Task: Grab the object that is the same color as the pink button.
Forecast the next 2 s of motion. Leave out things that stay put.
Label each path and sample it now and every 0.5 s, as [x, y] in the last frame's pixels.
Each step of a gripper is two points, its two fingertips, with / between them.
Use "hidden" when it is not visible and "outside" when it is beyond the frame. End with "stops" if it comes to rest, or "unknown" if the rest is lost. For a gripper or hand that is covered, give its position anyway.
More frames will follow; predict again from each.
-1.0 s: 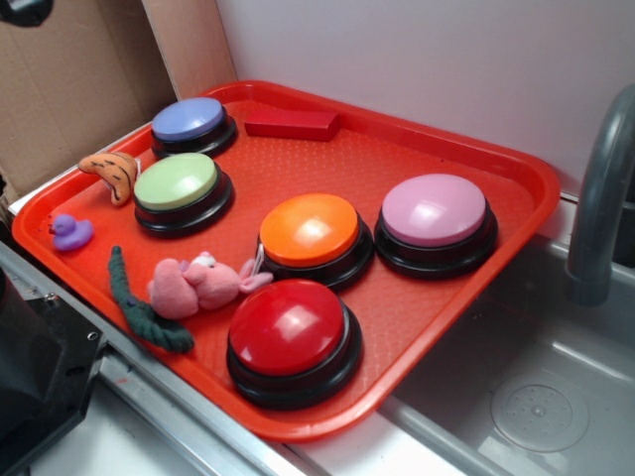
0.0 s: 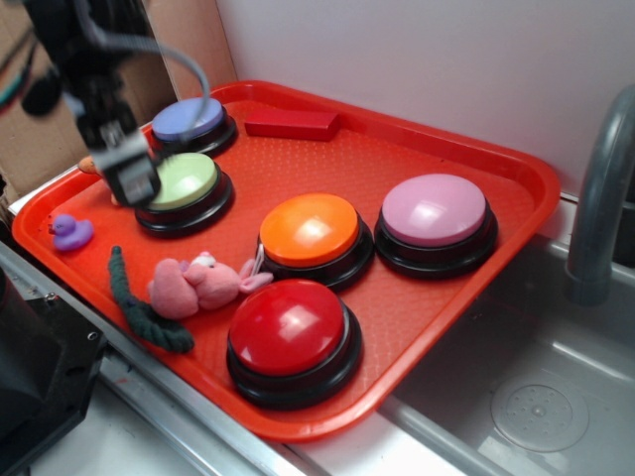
pink plush bunny: [200, 285] [199, 284] [197, 284] [182, 274] [171, 215]
robot's right gripper: [121, 148]/[150, 186] [166, 232]/[187, 278] [177, 281]/[196, 328] [170, 287]/[184, 316] [160, 236]/[179, 254]

